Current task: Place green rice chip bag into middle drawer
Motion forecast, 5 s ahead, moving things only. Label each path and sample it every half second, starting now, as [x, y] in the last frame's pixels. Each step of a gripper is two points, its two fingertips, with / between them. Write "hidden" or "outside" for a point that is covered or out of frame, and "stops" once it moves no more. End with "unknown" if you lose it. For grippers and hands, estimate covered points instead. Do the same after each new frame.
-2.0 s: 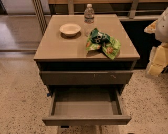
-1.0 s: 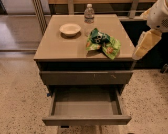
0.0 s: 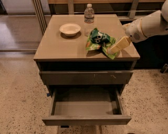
green rice chip bag: [103, 43] [103, 43] [103, 43] [103, 43] [103, 43] [103, 43] [102, 44] [102, 44] [101, 44] [103, 46] [104, 48]
robot gripper: [109, 52]/[123, 26] [108, 54]/[123, 27] [104, 53]/[119, 26] [101, 52]/[115, 28] [99, 51]/[111, 30] [100, 48]/[108, 33] [101, 44]/[106, 35] [100, 44]/[105, 35] [100, 44]/[105, 36] [101, 46]/[106, 37] [103, 49]/[108, 39]

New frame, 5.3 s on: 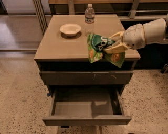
green rice chip bag: [106, 50] [103, 69] [101, 87] [100, 98] [100, 96] [100, 96] [99, 95] [97, 95] [97, 97] [96, 98] [96, 99]
robot gripper: [104, 50]/[108, 40] [102, 69]/[105, 59] [100, 88]/[102, 77] [99, 98]/[100, 89] [99, 97]/[100, 88] [99, 96]/[100, 88] [98, 95]/[99, 88] [98, 95]/[98, 90] [97, 97]/[97, 92] [96, 98]/[97, 93] [96, 99]/[97, 94]

